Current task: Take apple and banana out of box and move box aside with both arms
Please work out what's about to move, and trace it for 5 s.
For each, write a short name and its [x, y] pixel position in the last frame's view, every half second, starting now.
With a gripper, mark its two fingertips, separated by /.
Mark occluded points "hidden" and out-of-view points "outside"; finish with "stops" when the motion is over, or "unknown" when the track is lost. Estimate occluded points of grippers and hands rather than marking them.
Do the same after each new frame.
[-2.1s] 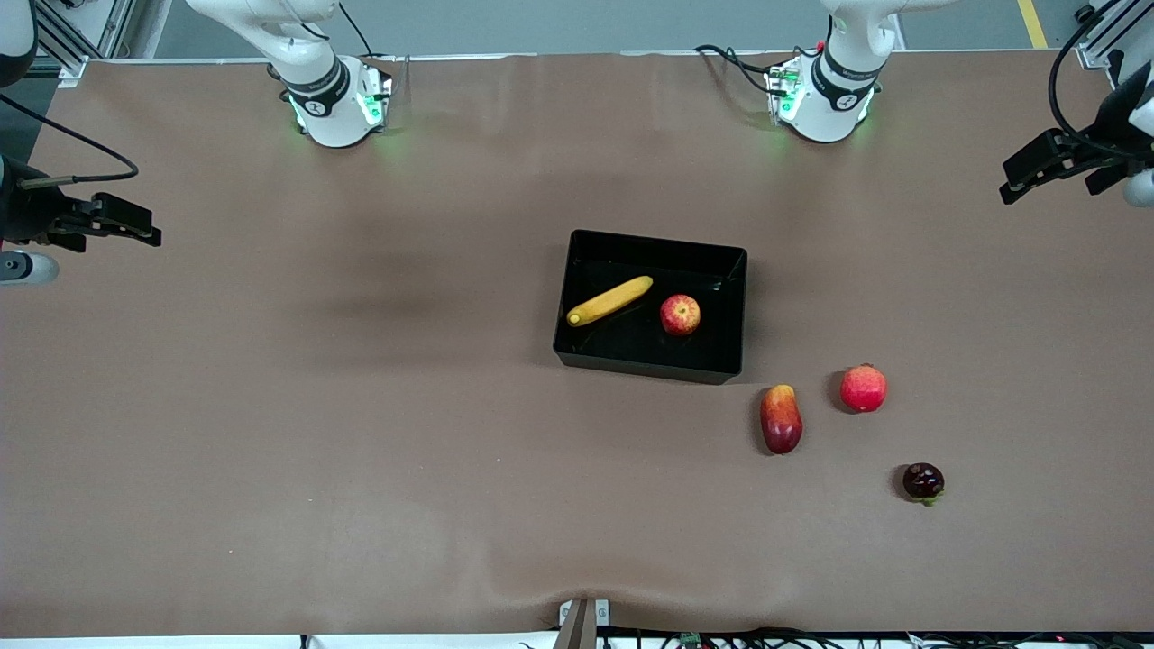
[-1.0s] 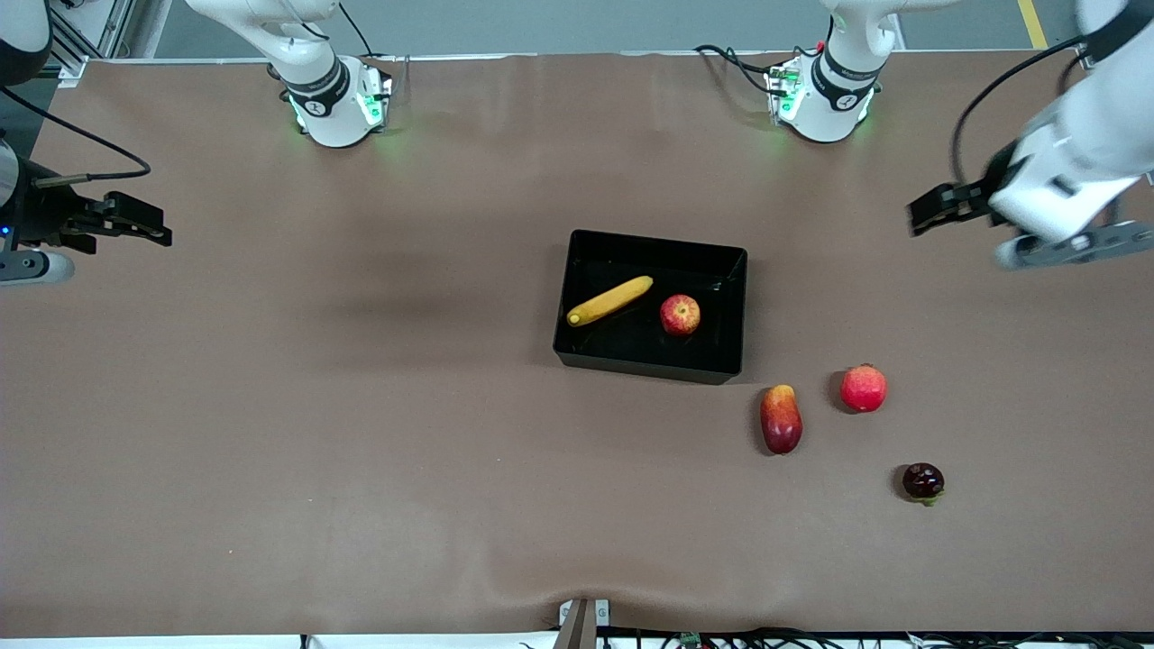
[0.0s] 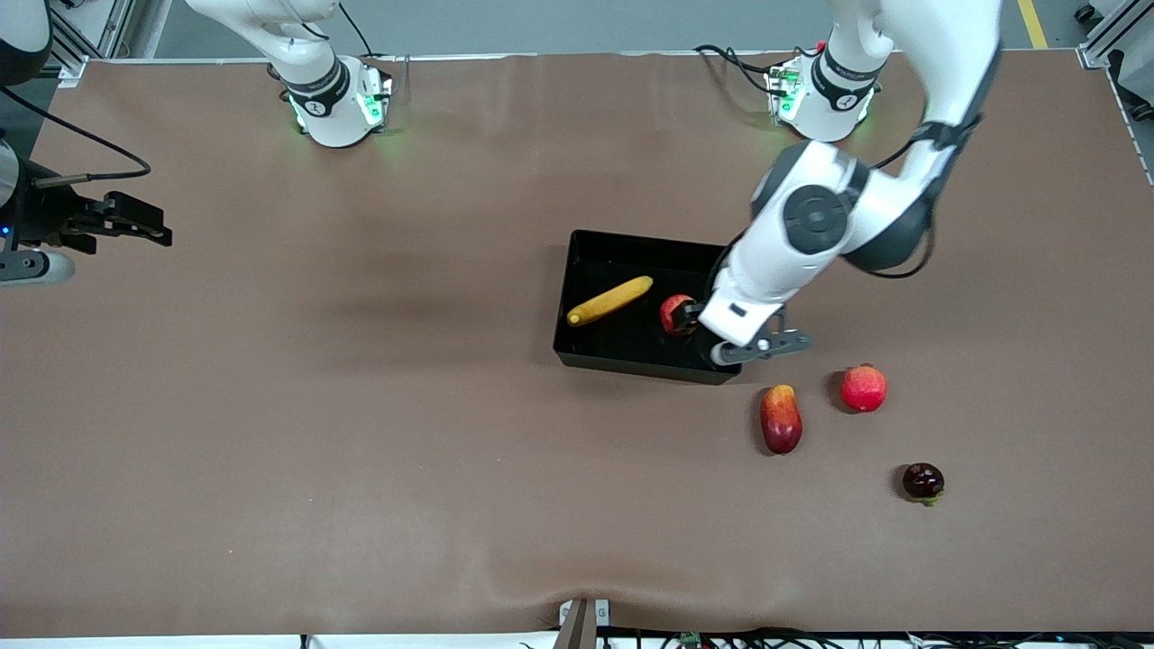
red apple: [680, 314] hidden hidden hidden [705, 327] [808, 363] [896, 386] [937, 395] stops
robot's left gripper: [686, 329]/[738, 320] [658, 328]/[705, 317] [655, 323]/[700, 312] [660, 328]/[695, 320] [669, 324]/[710, 314] [798, 383]/[842, 372] [920, 390]/[963, 382] [948, 402]/[986, 397] [927, 410]/[963, 408] [936, 415]/[988, 413] [870, 385]/[931, 394]
robot's right gripper: [97, 246]/[167, 239] [97, 246]/[167, 239] [97, 246]/[167, 239] [97, 246]/[167, 239] [97, 246]/[167, 239] [147, 246]/[218, 231] [166, 242]/[238, 223] stops

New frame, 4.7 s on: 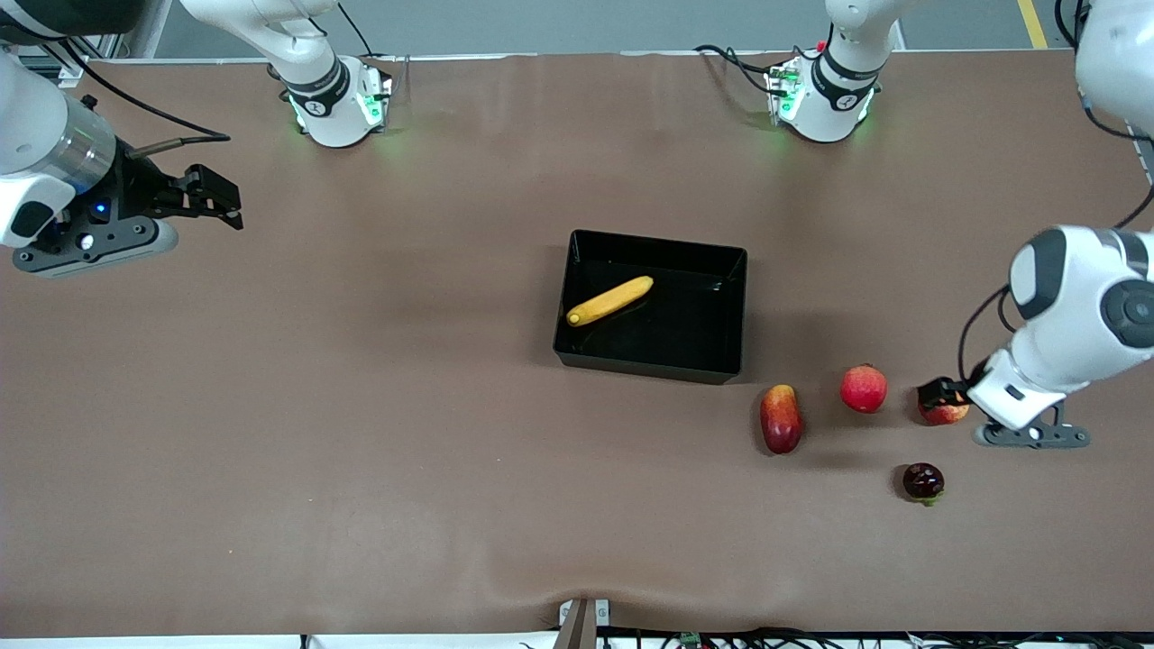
yellow banana: [609, 301] [609, 301] [609, 301] [609, 301] [609, 301] [609, 301] [608, 302] [606, 304] [639, 313] [679, 323] [756, 346]
robot's left gripper: [926, 407]/[984, 408] [804, 369]/[863, 385] [676, 352]/[732, 348] [615, 344]/[661, 329] [583, 340]/[615, 326] [572, 333]/[601, 318] [564, 331]/[592, 318] [564, 327]/[582, 318] [565, 327]/[574, 323] [572, 334]/[583, 329] [712, 364]/[724, 358]
robot's right gripper: [165, 242]/[237, 223] [163, 242]/[236, 223] [163, 242]/[235, 223] [162, 242]/[235, 224] [162, 243]/[235, 224] [162, 243]/[235, 224] [163, 243]/[235, 225] [162, 243]/[235, 224] [184, 253]/[254, 233] [266, 280]/[330, 254] [335, 315]/[390, 288]

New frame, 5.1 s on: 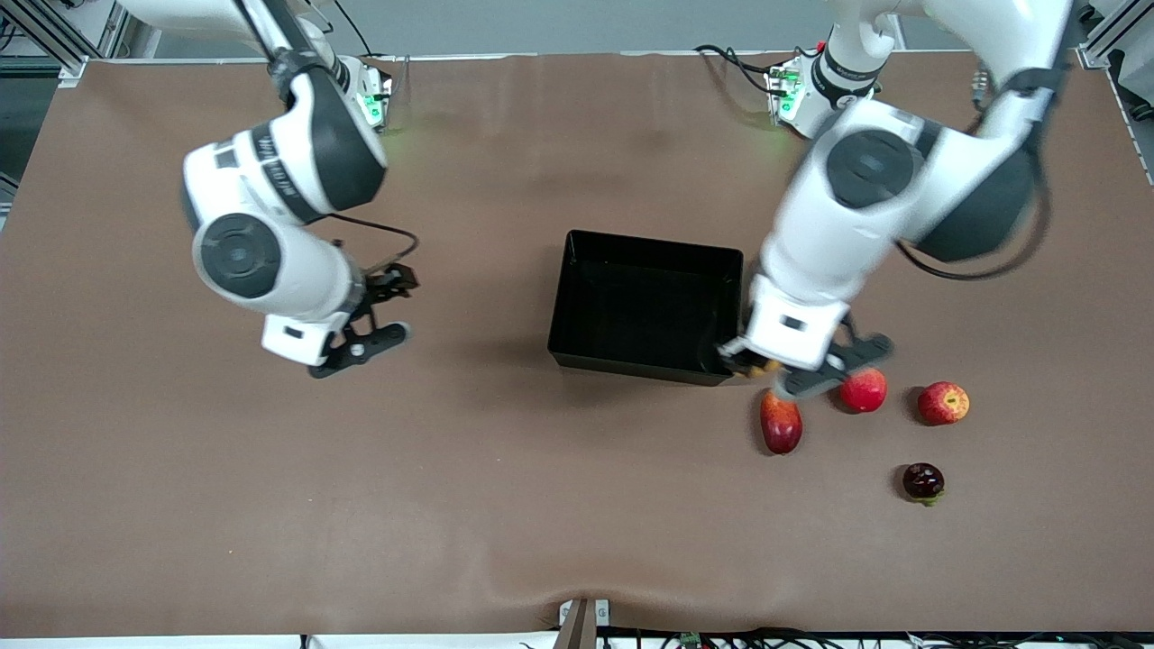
yellow banana: [790, 357] [874, 391] [837, 422] [837, 418] [837, 415] [835, 406] stops
black box: [646, 306] [646, 306] [646, 306] [649, 302] [653, 297] [622, 300] [548, 308] [448, 323] [341, 343] [288, 345] [266, 353]
robot's left gripper: [744, 372]/[757, 367] [809, 391]/[822, 392] [776, 396]/[787, 403] [781, 374]/[789, 383] [800, 369]/[806, 379] [800, 363]/[806, 372] [785, 354]/[806, 391] [819, 336]/[865, 381] [912, 329]/[987, 349] [988, 303]/[1069, 310] [990, 252]/[1070, 251]
robot's right gripper: [349, 315]/[404, 291] [470, 286]/[525, 277] [539, 282]/[587, 281] [554, 296]/[585, 296] [565, 298]/[567, 298] [544, 299]/[546, 299] [451, 297]/[453, 297] [354, 309]/[356, 309] [256, 336]/[258, 336] [208, 338]/[210, 338] [194, 345]/[195, 345]

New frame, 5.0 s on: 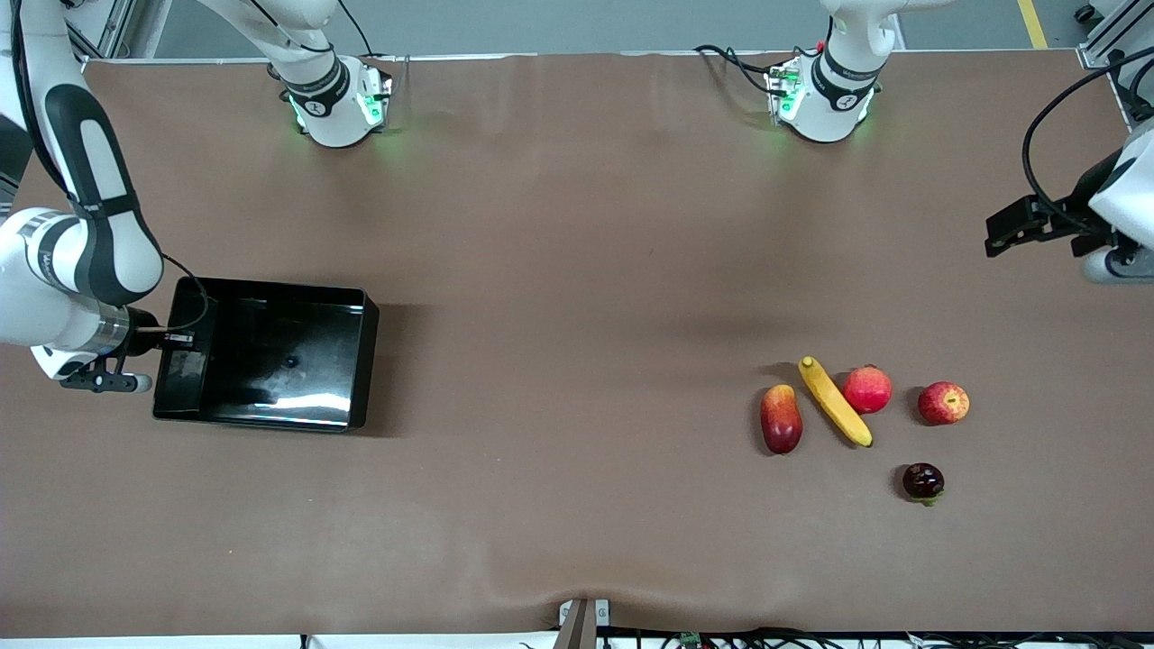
black box: [265, 353] [250, 357] stops
robot's left gripper: [991, 250]/[1070, 249] [978, 228]/[1054, 227] [963, 200]/[1039, 201] [968, 201]/[1045, 201] [976, 203]/[1052, 202] [976, 204]/[1053, 203] [979, 204]/[1056, 203] [992, 203]/[1071, 202] [1016, 205]/[1096, 201] stops
robot's right gripper: [194, 345]/[195, 345] [175, 352]/[176, 352] [167, 354]/[171, 354] [140, 355]/[177, 353] [110, 358]/[162, 351] [78, 289]/[138, 286] [78, 211]/[145, 215] [57, 198]/[126, 202] [55, 189]/[126, 192] stops

